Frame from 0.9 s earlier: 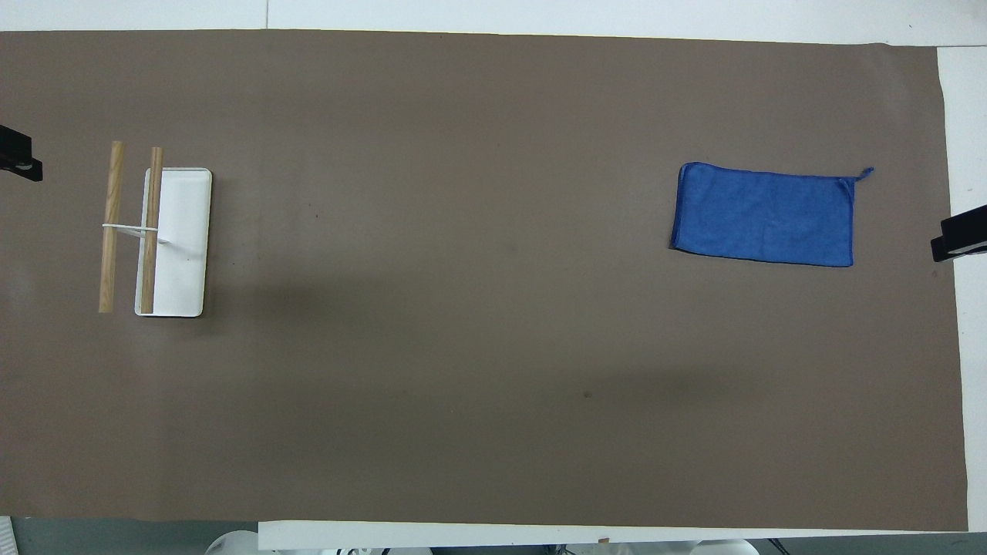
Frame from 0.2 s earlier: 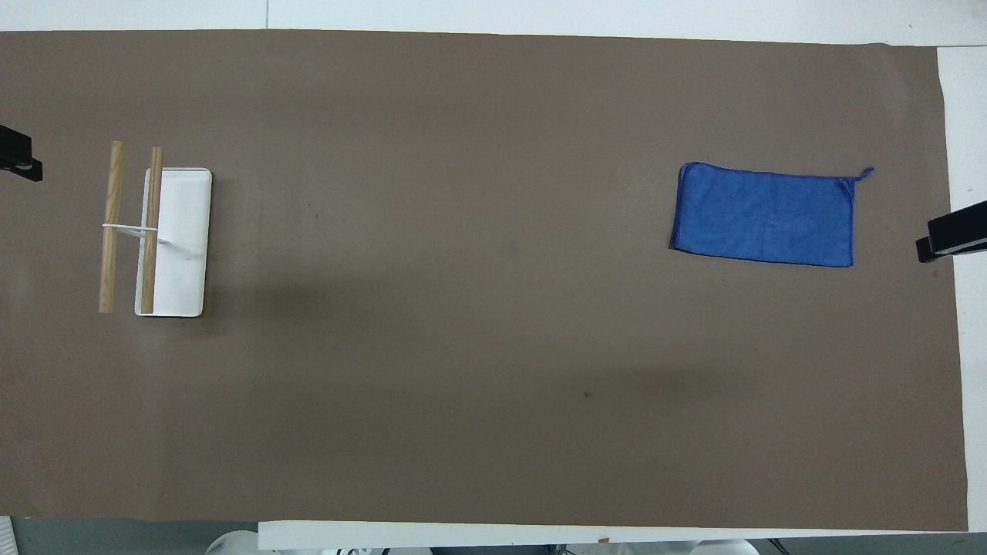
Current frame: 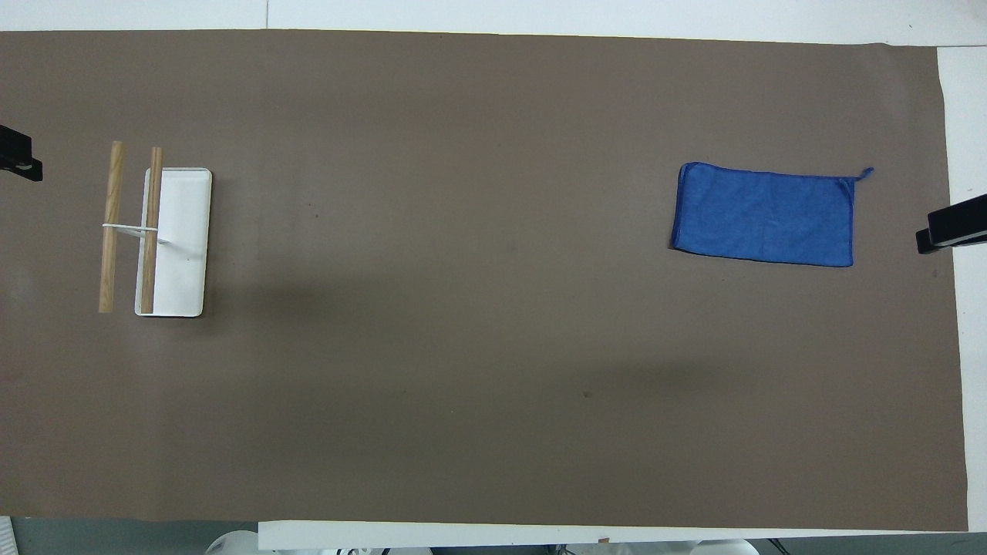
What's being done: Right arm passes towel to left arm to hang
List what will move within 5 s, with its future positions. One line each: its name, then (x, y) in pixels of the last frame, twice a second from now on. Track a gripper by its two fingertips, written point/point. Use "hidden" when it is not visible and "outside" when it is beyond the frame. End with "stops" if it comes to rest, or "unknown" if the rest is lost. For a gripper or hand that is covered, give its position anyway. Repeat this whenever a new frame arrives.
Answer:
blue towel: (765, 216) (765, 216) (765, 216) (765, 216) (766, 217) (761, 222) (710, 221) (566, 230) (456, 246) (371, 260) (361, 259)
left gripper: outside outside outside outside outside outside outside outside (96, 183)/(45, 190) (243, 205)/(205, 219) (296, 242)/(269, 257)
right gripper: outside (891, 219)/(891, 256) (808, 223)/(808, 259) (780, 228)/(780, 256) (776, 240)/(776, 249) (774, 236)/(774, 244) (732, 216)/(732, 223) (590, 210)/(591, 218) (483, 219)/(485, 227) (394, 235)/(397, 242) (386, 234)/(387, 242)

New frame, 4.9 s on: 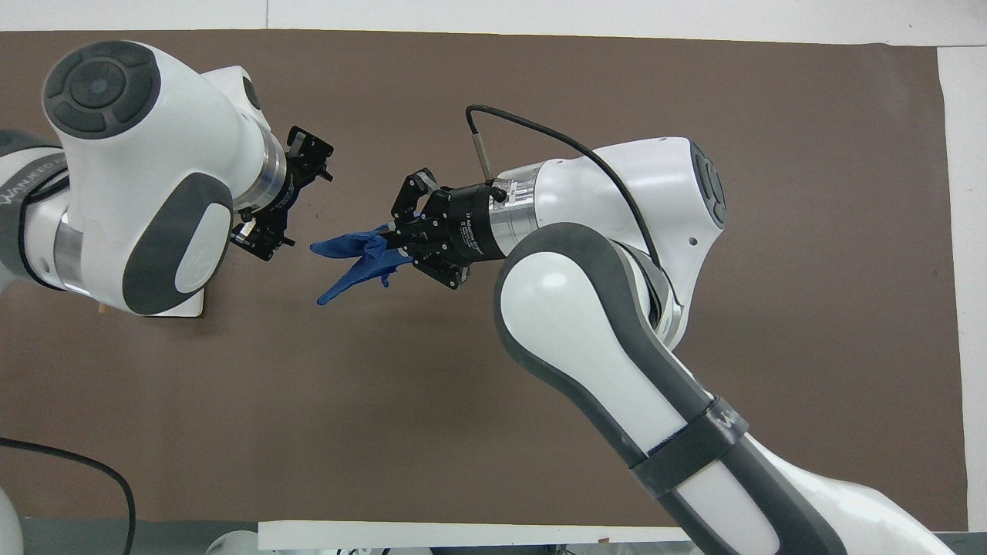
blue towel: (361, 259) (361, 259) (361, 259) (364, 257) (341, 228) (303, 228) (213, 215) (125, 187) (123, 201) (127, 208) (153, 208)
left gripper: (293, 242)/(265, 256) (320, 244)/(302, 268) (327, 242)/(313, 261) (327, 238)/(320, 248) (305, 223)/(301, 229) (239, 198)/(234, 203) (117, 175)/(112, 180) (11, 173)/(7, 178) (2, 207)/(0, 212) (0, 213)/(0, 217) outside
right gripper: (386, 234)/(387, 242) (386, 234)/(387, 242) (386, 234)/(387, 242) (383, 231)/(391, 252) (426, 203)/(432, 225) (626, 179)/(629, 196) (771, 171)/(774, 188) outside outside outside outside

